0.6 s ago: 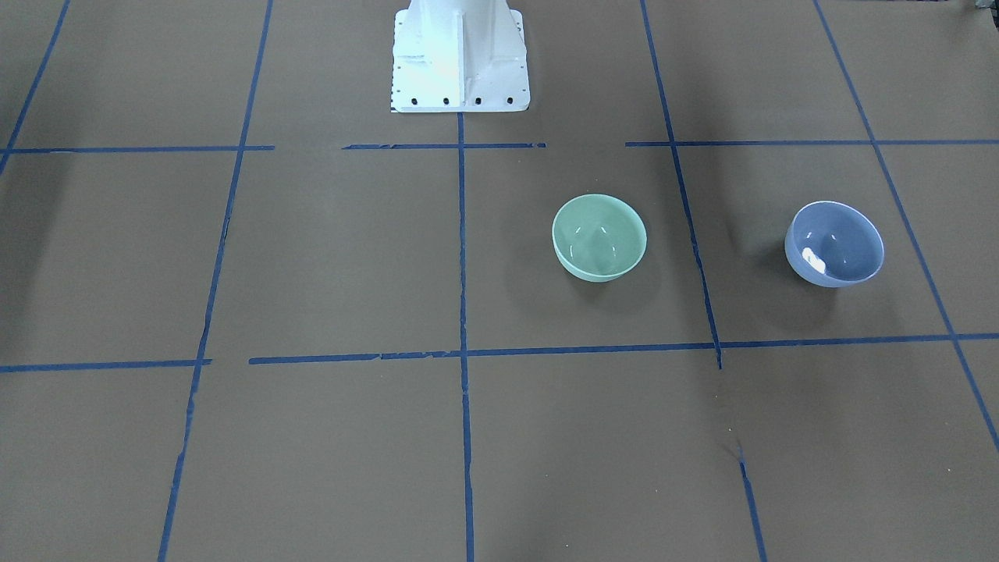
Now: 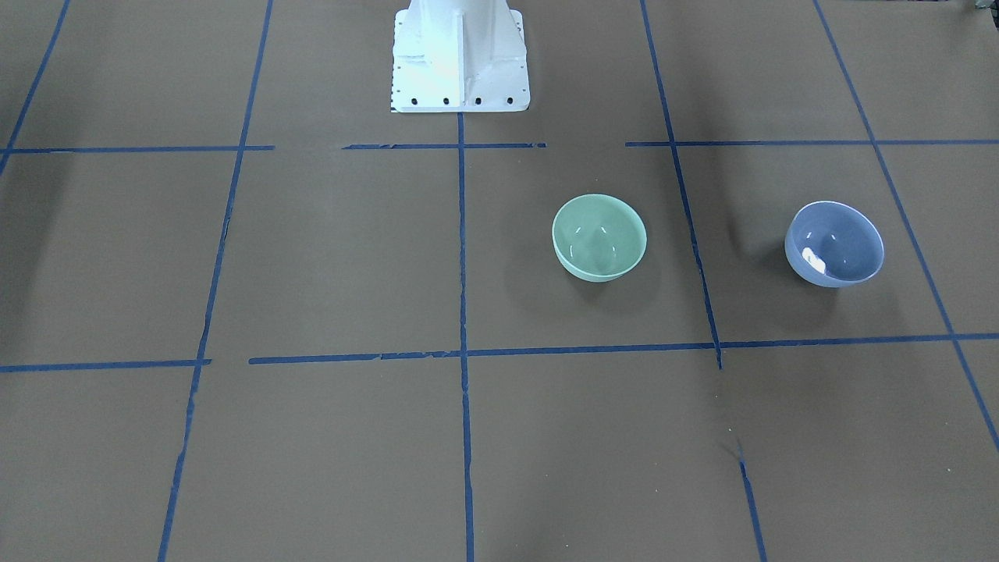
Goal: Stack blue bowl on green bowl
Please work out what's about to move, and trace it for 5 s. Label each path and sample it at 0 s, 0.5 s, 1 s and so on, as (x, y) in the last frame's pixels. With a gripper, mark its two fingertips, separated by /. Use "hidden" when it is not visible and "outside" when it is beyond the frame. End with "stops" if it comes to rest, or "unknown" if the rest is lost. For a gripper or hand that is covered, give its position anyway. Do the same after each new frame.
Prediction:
blue bowl: (834, 245) (834, 245) (834, 245) (834, 245) (834, 245) (832, 244) (824, 241) (747, 233) (676, 227) (645, 228) (615, 229)
robot's left gripper: outside outside outside/(973, 197) (950, 229)/(900, 229) (909, 237)/(862, 240) (880, 242)/(871, 243) (869, 233)/(867, 233) (841, 208)/(839, 208) (709, 210)/(707, 210) (649, 200)/(647, 201) (644, 210)/(642, 210)

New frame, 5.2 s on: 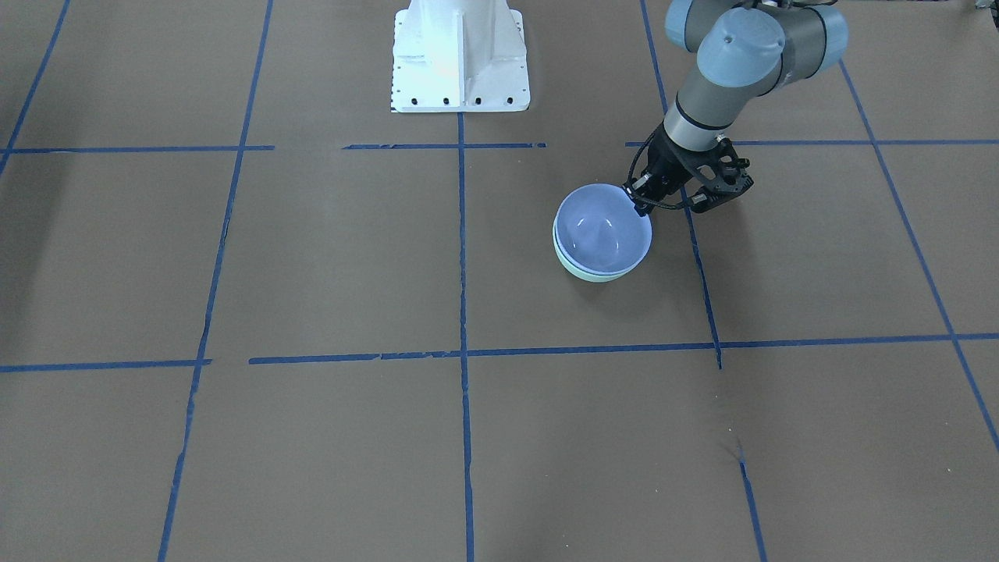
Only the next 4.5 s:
robot's left gripper: (642, 212)/(640, 213) (640, 216)/(635, 218) (665, 198)/(630, 210) (832, 203)/(777, 207) outside/(961, 180) outside outside stops

